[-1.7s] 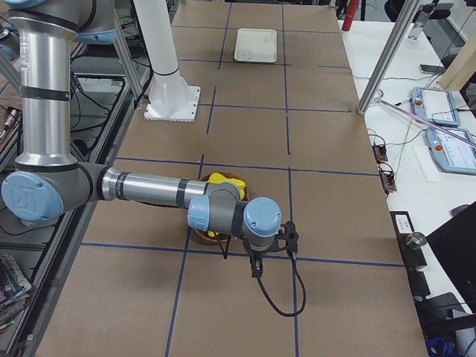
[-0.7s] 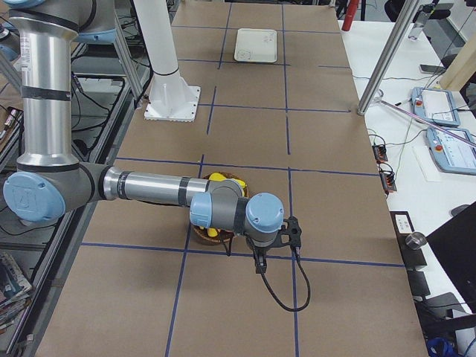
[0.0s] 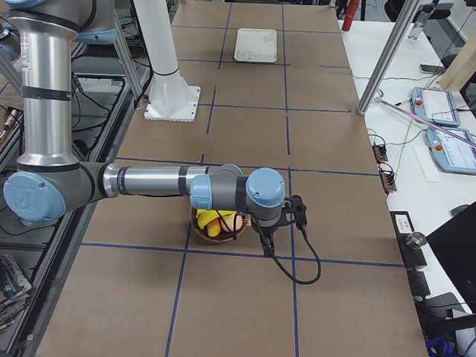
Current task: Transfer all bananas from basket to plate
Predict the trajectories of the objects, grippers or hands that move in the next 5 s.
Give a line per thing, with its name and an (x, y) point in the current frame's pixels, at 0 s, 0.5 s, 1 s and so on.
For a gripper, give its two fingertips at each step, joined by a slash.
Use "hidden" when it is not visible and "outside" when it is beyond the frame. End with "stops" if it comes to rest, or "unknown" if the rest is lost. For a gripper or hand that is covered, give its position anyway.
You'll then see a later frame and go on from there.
yellow banana: (219, 213) (219, 213) (219, 213) (219, 213) (219, 213) (219, 213) (219, 213) (219, 213) (219, 213) (219, 207) (231, 196)
robot's right gripper: (262, 222)/(267, 250) (254, 211)/(260, 238) (226, 200)/(231, 225) (216, 200)/(220, 223) (212, 198)/(217, 220) (207, 202)/(213, 223) (207, 209)/(212, 225) (210, 211)/(214, 224) (210, 214)/(213, 223) (208, 208)/(211, 217) (215, 197)/(218, 207)

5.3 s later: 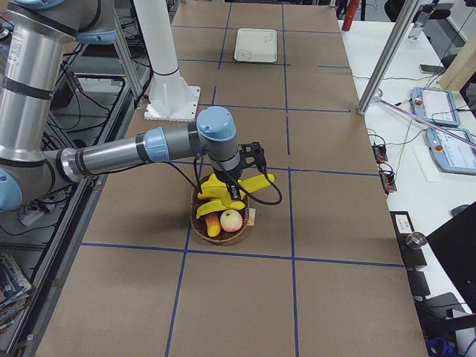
yellow banana: (249, 186) (262, 148) (274, 111) (273, 82) (258, 65) (254, 62) (251, 58) (249, 57) (249, 57) (251, 56) (260, 53)
robot's left gripper: outside/(263, 3) outside/(265, 2) (275, 3)/(274, 5) (280, 25)/(280, 26) (277, 41)/(277, 39) (269, 51)/(274, 44) (257, 58)/(262, 51) (249, 64)/(253, 58) (250, 64)/(252, 62) (250, 65)/(252, 63) (264, 60)/(267, 59)
robot's right gripper: (232, 190)/(235, 201) (269, 159)/(272, 169) (278, 108)/(279, 117) (261, 76)/(260, 84) (248, 63)/(248, 70) (242, 58)/(242, 65) (240, 56)/(239, 63) (240, 55)/(239, 63) (239, 55)/(239, 63) (238, 47)/(238, 65) (242, 48)/(241, 66)

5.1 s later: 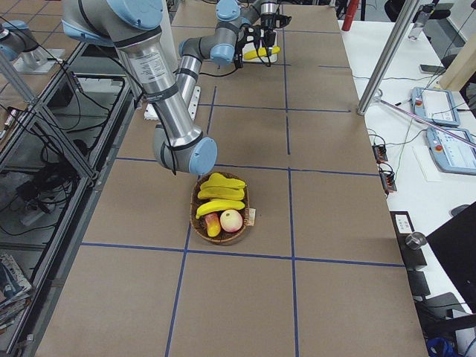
yellow banana: (261, 53) (260, 40) (258, 31) (255, 31) (256, 32) stops
robot's left gripper: (266, 58)/(268, 58) (270, 44)/(272, 45) (262, 34)/(263, 37) (259, 34)/(261, 37) (259, 36)/(260, 39) (259, 32)/(262, 38) (262, 26)/(264, 32) (267, 23)/(270, 30) (268, 26)/(271, 32) (268, 29)/(271, 35) (267, 31)/(271, 37)
robot's right gripper: (242, 48)/(242, 67) (245, 56)/(244, 74) (247, 59)/(245, 78) (247, 60)/(245, 78) (247, 60)/(245, 78) (247, 60)/(245, 78) (245, 75)/(242, 93) (237, 109)/(233, 126) (229, 138)/(223, 154) (225, 158)/(218, 173) (223, 166)/(215, 181)

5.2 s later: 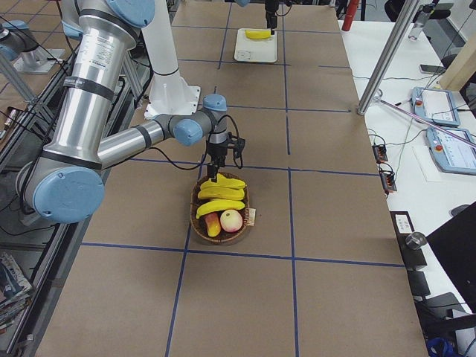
yellow banana: (224, 184) (224, 184) (224, 184) (224, 182) (223, 181) (223, 179) (224, 176) (228, 166) (240, 136) (243, 109) (246, 82)
robot's left gripper: (267, 31)/(271, 37) (268, 31)/(271, 37) (268, 31)/(271, 37) (268, 31)/(271, 37) (268, 31)/(271, 37) (268, 31)/(271, 37) (268, 31)/(271, 37) (268, 31)/(271, 37) (268, 31)/(271, 37) (272, 34)/(275, 39) (267, 44)/(270, 46)
robot's right gripper: (222, 169)/(215, 183) (220, 175)/(213, 189) (219, 177)/(212, 189) (218, 176)/(212, 188) (218, 176)/(213, 187) (218, 177)/(214, 183) (218, 176)/(215, 182) (221, 165)/(218, 171) (233, 133)/(231, 140) (248, 97)/(247, 104) (246, 75)/(245, 82)

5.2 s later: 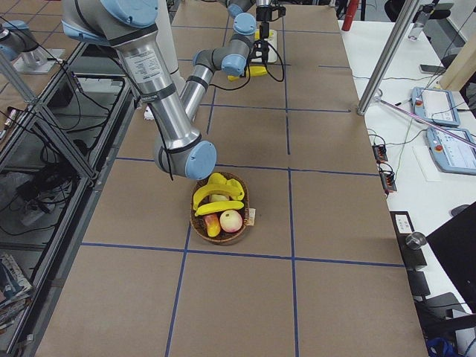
yellow banana: (248, 72) (247, 68) (246, 64) (245, 63) (245, 63) (245, 63) (251, 59) (260, 52) (263, 46) (258, 40) (258, 38)
robot's left gripper: (262, 50)/(264, 49) (254, 57)/(255, 55) (254, 63)/(257, 59) (250, 69)/(252, 64) (248, 69)/(249, 66) (248, 69)/(249, 67) (254, 69)/(256, 68) (266, 61)/(268, 62) (264, 48)/(266, 50) (260, 42)/(261, 45) (262, 39)/(263, 42)
robot's right gripper: (243, 70)/(243, 78) (240, 64)/(240, 71) (240, 61)/(240, 68) (240, 61)/(240, 68) (240, 61)/(240, 69) (240, 57)/(240, 69) (238, 50)/(239, 68) (239, 50)/(239, 69) (240, 54)/(240, 73) (241, 56)/(241, 75) (242, 58)/(242, 76)

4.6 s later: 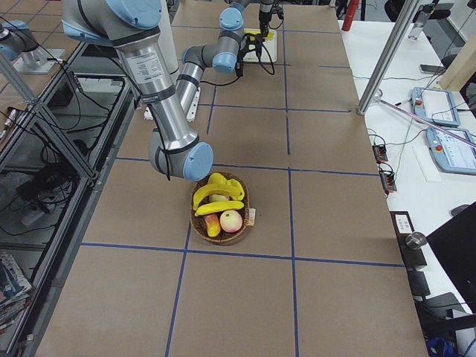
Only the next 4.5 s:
robot's left gripper: (260, 41)/(261, 44) (262, 38)/(263, 41) (261, 38)/(262, 42) (264, 32)/(266, 40) (270, 29)/(273, 35) (270, 31)/(275, 36) (266, 34)/(272, 38) stops
robot's right gripper: (241, 57)/(242, 75) (242, 58)/(242, 76) (242, 59)/(242, 77) (244, 65)/(243, 83) (243, 94)/(241, 112) (233, 127)/(230, 144) (224, 156)/(222, 171) (214, 172)/(214, 183) (207, 176)/(209, 185) (207, 185)/(209, 193)

